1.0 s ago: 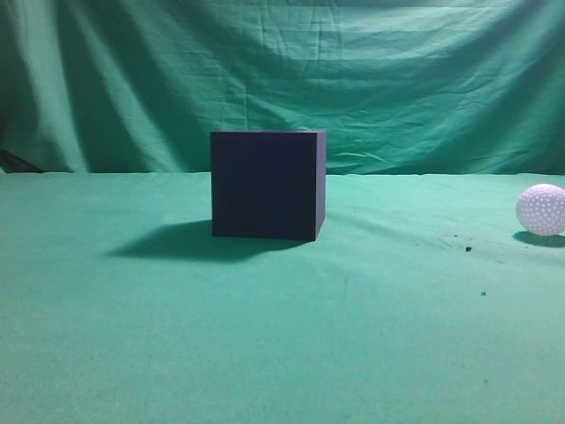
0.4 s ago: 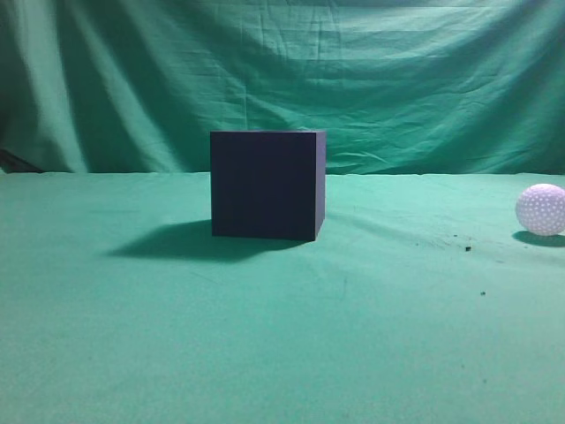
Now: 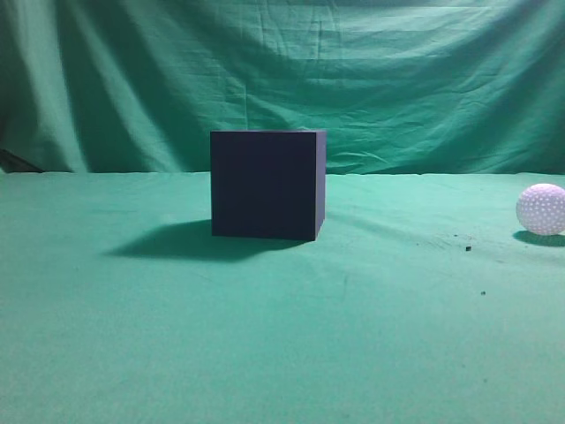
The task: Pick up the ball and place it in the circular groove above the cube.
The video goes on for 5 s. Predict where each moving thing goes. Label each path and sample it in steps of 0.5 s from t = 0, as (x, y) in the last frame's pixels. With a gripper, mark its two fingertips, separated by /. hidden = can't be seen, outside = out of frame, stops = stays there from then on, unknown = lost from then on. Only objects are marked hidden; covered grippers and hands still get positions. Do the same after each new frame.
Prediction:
white dimpled ball: (542, 209) (542, 209) (542, 209) (542, 209) (542, 209) (542, 208) (538, 181) (336, 58) (274, 104) (273, 130) (273, 131)
robot's right gripper: outside outside outside outside (537, 170)/outside (515, 223)/outside (511, 202)/(540, 200) (314, 73)/(341, 76) (251, 120)/(278, 120) (235, 97)/(283, 100) outside

